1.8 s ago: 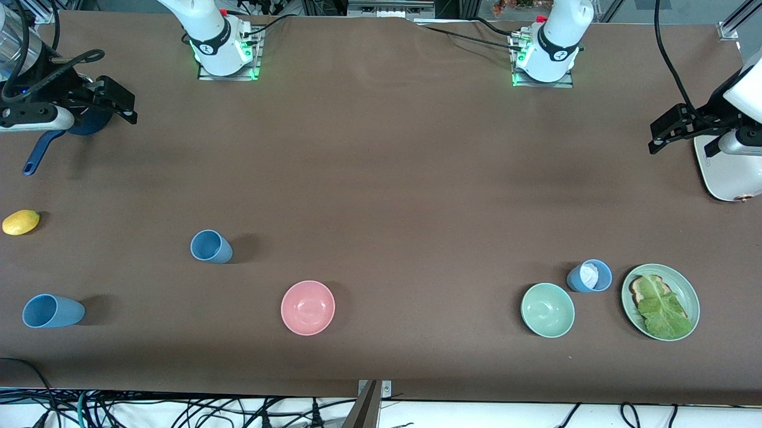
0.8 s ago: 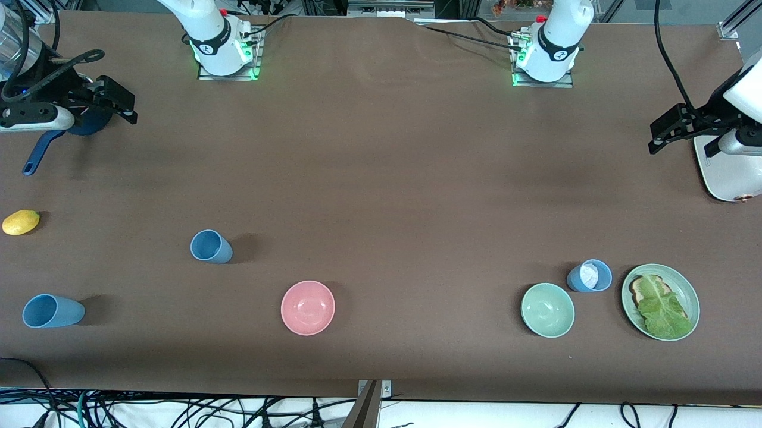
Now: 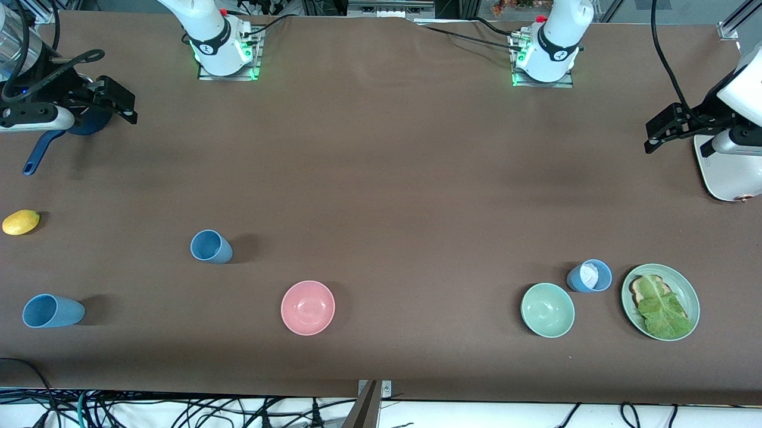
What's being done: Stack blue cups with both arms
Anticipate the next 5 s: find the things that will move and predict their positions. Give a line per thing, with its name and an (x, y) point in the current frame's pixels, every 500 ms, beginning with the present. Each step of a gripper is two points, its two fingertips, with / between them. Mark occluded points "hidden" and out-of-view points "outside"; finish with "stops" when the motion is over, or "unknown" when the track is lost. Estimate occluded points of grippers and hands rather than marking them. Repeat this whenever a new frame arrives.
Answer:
robot's left gripper: (648, 149)/(699, 152) (648, 149)/(699, 152) (647, 149)/(699, 152) (647, 149)/(699, 152) (643, 153)/(694, 156) (629, 203)/(676, 206) (624, 238)/(668, 239) (617, 267)/(656, 266) (609, 275)/(646, 274) (600, 280)/(635, 279) (589, 278)/(623, 278)
robot's right gripper: (83, 123)/(133, 120) (83, 123)/(133, 120) (83, 123)/(133, 120) (83, 123)/(133, 120) (84, 123)/(134, 121) (103, 152)/(149, 150) (134, 208)/(172, 205) (142, 233)/(162, 231) (158, 250)/(177, 248) (169, 253)/(188, 250) (175, 249)/(194, 246)

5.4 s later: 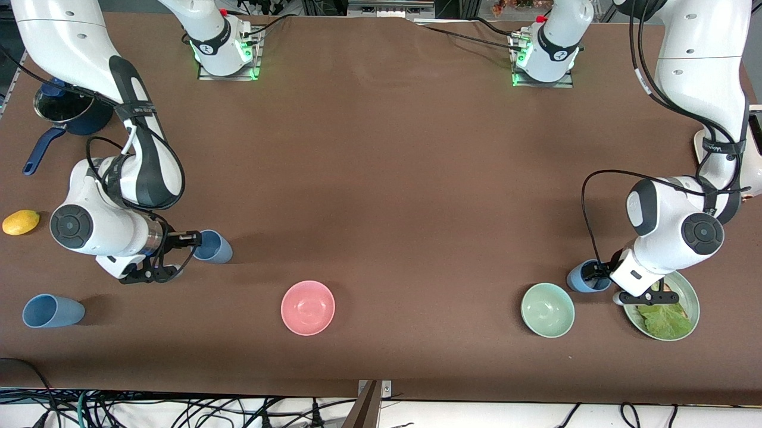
blue cup with white contents: (589, 276) (589, 276) (589, 276) (586, 276) (569, 264) (533, 255) (486, 242) (445, 225) (414, 211) (395, 207) (391, 211)
robot's left gripper: (587, 277)/(618, 277) (595, 278)/(607, 278) (599, 278)/(601, 278) (596, 278)/(598, 278) (585, 266)/(586, 266) (544, 255)/(546, 255) (498, 244)/(500, 244) (453, 222)/(455, 222) (426, 204)/(428, 204) (404, 201)/(406, 201) (402, 207)/(404, 207)
robot's right gripper: (179, 245)/(197, 243) (185, 245)/(200, 243) (191, 245)/(197, 244) (192, 245)/(196, 244) (194, 245)/(195, 245) (194, 245)/(196, 245) (195, 245)/(197, 245) (192, 250)/(194, 250) (192, 251)/(194, 251) (188, 251)/(190, 250) (185, 249)/(187, 249)

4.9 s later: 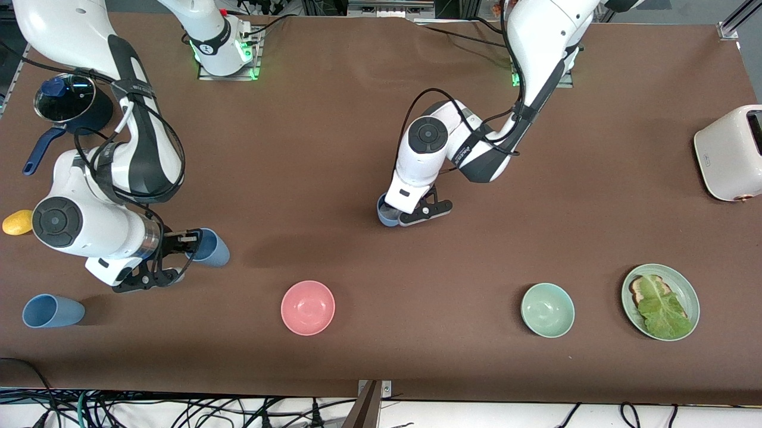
empty blue cup: (208, 247) (205, 242) (199, 237) (223, 230) (256, 222) (290, 211) (328, 198) (367, 191) (394, 197) (393, 193) (392, 190)
robot's left gripper: (403, 206)/(405, 206) (401, 209)/(404, 208) (397, 212)/(409, 208) (395, 212)/(414, 205) (404, 203)/(424, 195) (452, 204)/(476, 195) (528, 204)/(558, 198) (602, 204)/(636, 206) (663, 198)/(700, 205) (664, 193)/(700, 202) (650, 178)/(689, 188)
robot's right gripper: (186, 250)/(188, 249) (182, 245)/(184, 244) (175, 240)/(177, 240) (199, 232)/(201, 232) (233, 223)/(235, 223) (274, 210)/(276, 210) (305, 195)/(307, 195) (352, 183)/(354, 183) (375, 195)/(377, 195) (375, 190)/(377, 190) (373, 186)/(375, 186)

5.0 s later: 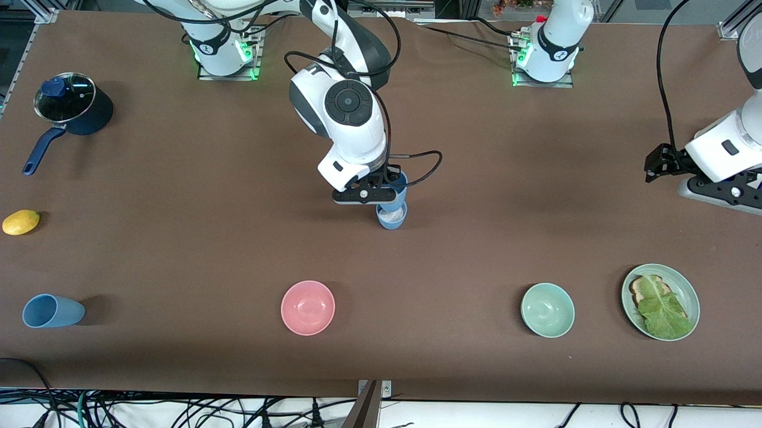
robot's left gripper: (649, 178)/(689, 187) (651, 167)/(701, 177) (641, 172)/(686, 182) (648, 170)/(693, 180) (651, 173)/(696, 180) (654, 174)/(702, 179) (658, 175)/(705, 180) (669, 171)/(720, 176) (659, 161)/(711, 163) (662, 157)/(714, 159) (665, 156)/(718, 159)
robot's right gripper: (373, 186)/(375, 186) (373, 186)/(375, 186) (373, 187)/(375, 187) (372, 194)/(374, 194) (356, 200)/(380, 201) (290, 196)/(330, 198) (192, 159)/(236, 160) (133, 136)/(178, 135) (118, 139)/(163, 137) (110, 137)/(156, 136) (109, 135)/(155, 134)

